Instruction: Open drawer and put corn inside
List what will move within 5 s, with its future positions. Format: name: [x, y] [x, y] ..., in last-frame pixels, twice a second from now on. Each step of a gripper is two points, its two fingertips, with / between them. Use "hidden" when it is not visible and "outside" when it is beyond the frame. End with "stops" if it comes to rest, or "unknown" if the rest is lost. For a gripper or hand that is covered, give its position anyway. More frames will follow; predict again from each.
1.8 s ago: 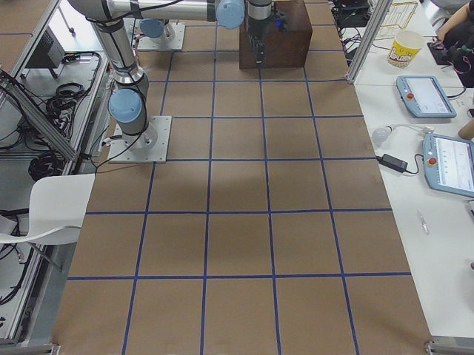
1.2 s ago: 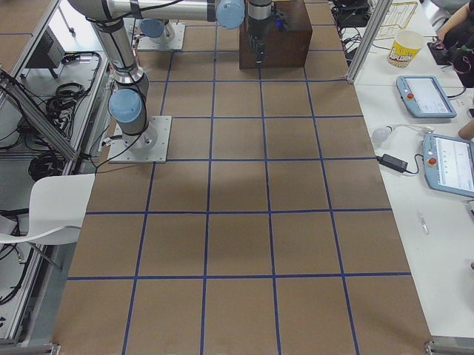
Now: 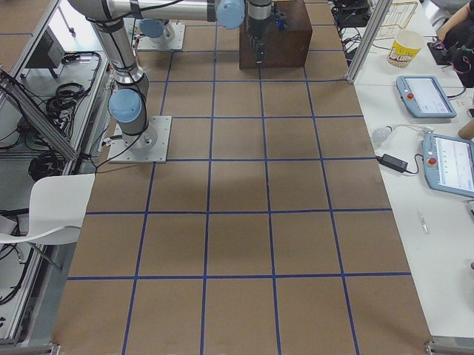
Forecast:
robot's left gripper: outside outside outside outside outside [260, 2]/[260, 5] [262, 8]/[261, 10] [262, 11]/[262, 13] [261, 14]/[261, 16] stops

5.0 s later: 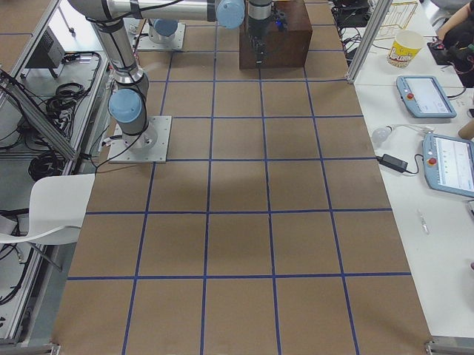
robot's left gripper: [261, 17]/[261, 19] [263, 17]/[263, 18] [264, 16]/[263, 18] [264, 16]/[263, 17] [264, 14]/[262, 16] [265, 12]/[263, 14] [264, 11]/[262, 13] [265, 9]/[262, 11] stops

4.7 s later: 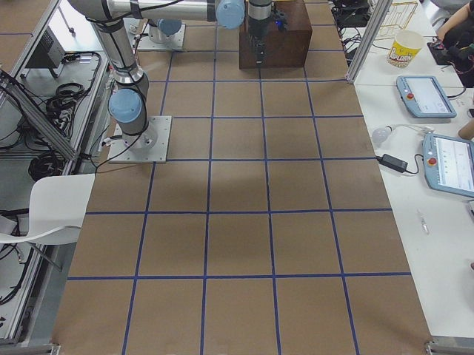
robot's left gripper: [263, 6]/[260, 9] [265, 5]/[261, 8] [264, 4]/[261, 7] [262, 0]/[259, 3] outside outside outside outside/[241, 1] [249, 3]/[241, 5] [247, 7]/[239, 8] [245, 8]/[239, 9]

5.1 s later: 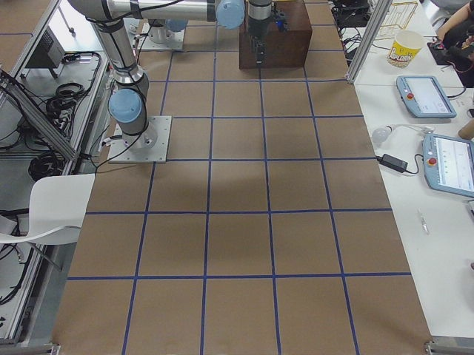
robot's left gripper: [244, 9]/[239, 9] [245, 4]/[242, 5] outside outside outside outside outside [265, 4]/[265, 6] [265, 10]/[265, 11] [264, 6]/[266, 9] outside/[269, 1]

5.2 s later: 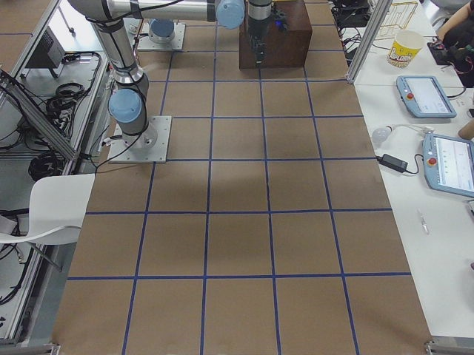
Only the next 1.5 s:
robot's left gripper: outside outside outside/[262, 5] outside/[252, 5]

